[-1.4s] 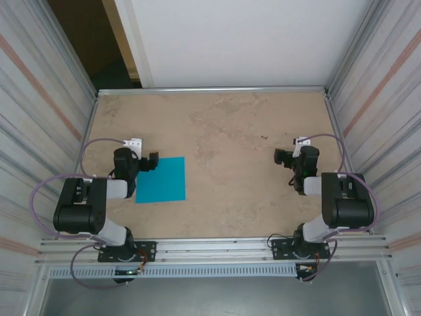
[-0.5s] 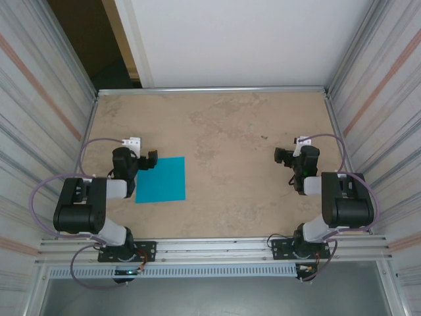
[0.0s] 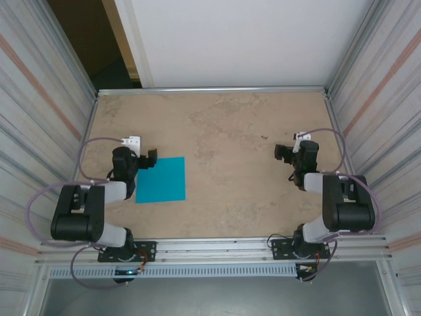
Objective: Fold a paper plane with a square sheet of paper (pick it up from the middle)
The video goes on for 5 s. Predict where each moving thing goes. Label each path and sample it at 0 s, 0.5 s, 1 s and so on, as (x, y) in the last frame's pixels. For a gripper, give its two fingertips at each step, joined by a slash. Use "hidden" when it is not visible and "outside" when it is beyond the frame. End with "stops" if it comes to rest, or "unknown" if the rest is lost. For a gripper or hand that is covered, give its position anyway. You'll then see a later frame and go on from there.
blue square paper sheet: (160, 180) (163, 180) (165, 180) (167, 180) (200, 169) (208, 165) (208, 165) (208, 165) (206, 164) stops
robot's left gripper: (130, 147)/(152, 149) (128, 141)/(150, 136) (149, 173)/(163, 163) (157, 184)/(170, 174) (192, 171)/(202, 163) (195, 164)/(204, 156) (195, 160)/(204, 153) (194, 165)/(206, 157) (195, 165)/(208, 155) (197, 166)/(209, 158) (200, 162)/(206, 159)
robot's right gripper: (281, 145)/(302, 147) (264, 124)/(286, 127) (237, 133)/(255, 140) (234, 135)/(251, 142) (233, 138)/(249, 145) (223, 155)/(231, 159) (222, 158)/(229, 162) (222, 160)/(228, 163) (219, 159)/(224, 162) (211, 161)/(215, 163) (216, 159)/(221, 162)

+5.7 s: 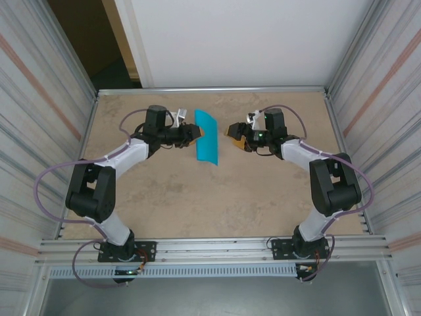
blue square paper sheet: (207, 136) (210, 135) (212, 137) (220, 135) (240, 130) (218, 153) (214, 155) stops
robot's left gripper: (202, 137)/(204, 135) (205, 135)/(207, 133) (203, 139)/(206, 136) (199, 140)/(205, 134) (173, 149)/(183, 136) (177, 152)/(187, 140) (197, 161)/(208, 153) (201, 159)/(211, 154) (201, 161)/(209, 157) (201, 162)/(208, 158) (201, 163)/(210, 161)
robot's right gripper: (224, 133)/(232, 141) (215, 134)/(221, 141) (218, 133)/(221, 137) (227, 135)/(227, 135) (240, 123)/(240, 124) (212, 145)/(212, 145) (217, 149)/(217, 149) (215, 151)/(215, 151) (215, 151)/(215, 152) (226, 148)/(231, 152) (231, 149)/(236, 153)

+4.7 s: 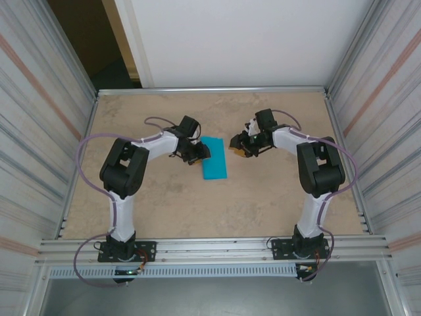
robot's left gripper: (201, 162)/(208, 159) (201, 163)/(211, 161) (201, 164)/(211, 162) (201, 164)/(211, 162) (201, 164)/(211, 163) (201, 165)/(211, 163) (201, 165)/(211, 163) (201, 163)/(212, 161) (204, 146)/(214, 143) (219, 161)/(221, 160) (218, 158)/(219, 158)
robot's right gripper: (229, 147)/(234, 152) (233, 147)/(238, 151) (234, 147)/(239, 151) (232, 148)/(237, 152) (228, 151)/(233, 155) (221, 155)/(225, 157) (220, 158)/(221, 158) stops

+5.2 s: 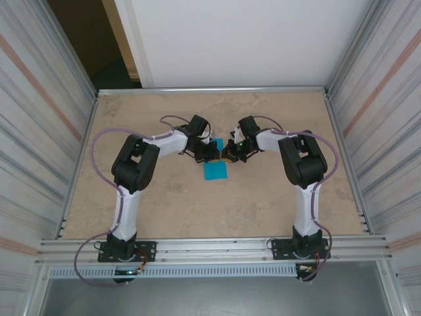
robot's left gripper: (219, 160)/(219, 160) (216, 161)/(217, 161) (202, 163)/(203, 162) (213, 155)/(214, 155) (201, 156)/(202, 156) (211, 152)/(212, 151) (208, 153)/(208, 153) (203, 147)/(204, 146) (212, 151)/(213, 151) (195, 141)/(196, 140) (214, 146)/(215, 146)

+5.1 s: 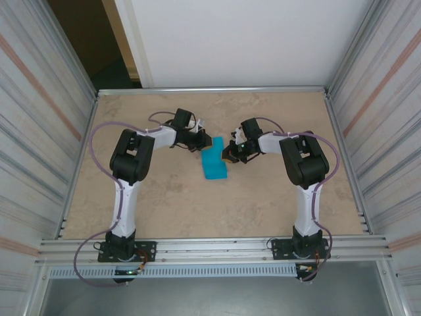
blue square paper sheet: (213, 158) (213, 158) (213, 158) (213, 158) (213, 158) (213, 158) (210, 159) (204, 160) (199, 162) stops
robot's left gripper: (212, 146)/(213, 145) (199, 137)/(200, 136) (203, 146)/(204, 145) (210, 167)/(211, 167) (198, 168)/(199, 167) (211, 167)/(212, 166) (203, 167)/(204, 167) (209, 174)/(210, 174) (199, 176)/(200, 176) (201, 171)/(201, 171) (193, 168)/(193, 168)
robot's right gripper: (222, 160)/(222, 160) (222, 160)/(222, 161) (222, 160)/(222, 161) (222, 160)/(222, 161) (222, 160)/(222, 160) (222, 161)/(223, 161) (222, 161)/(223, 161) (222, 161)/(222, 161) (222, 160)/(223, 160) (224, 163)/(224, 163) (204, 161)/(205, 161)

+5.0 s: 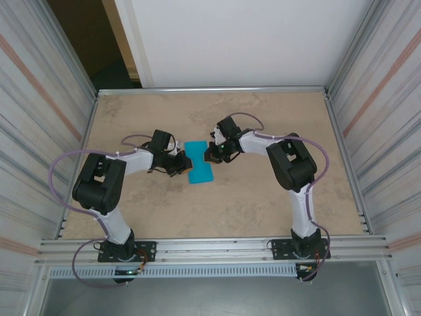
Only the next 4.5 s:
blue square paper sheet: (198, 162) (205, 161) (214, 159) (216, 158) stops
robot's left gripper: (193, 168)/(193, 168) (199, 168)/(200, 168) (212, 170)/(213, 169) (206, 178)/(207, 177) (200, 172)/(203, 171) (210, 152)/(214, 149) (210, 157)/(214, 155) stops
robot's right gripper: (204, 161)/(205, 161) (211, 162)/(211, 162) (220, 160)/(220, 160) (220, 160)/(220, 160) (220, 157)/(223, 158) (227, 153)/(234, 157) (229, 164)/(234, 168) (226, 170)/(232, 174) stops

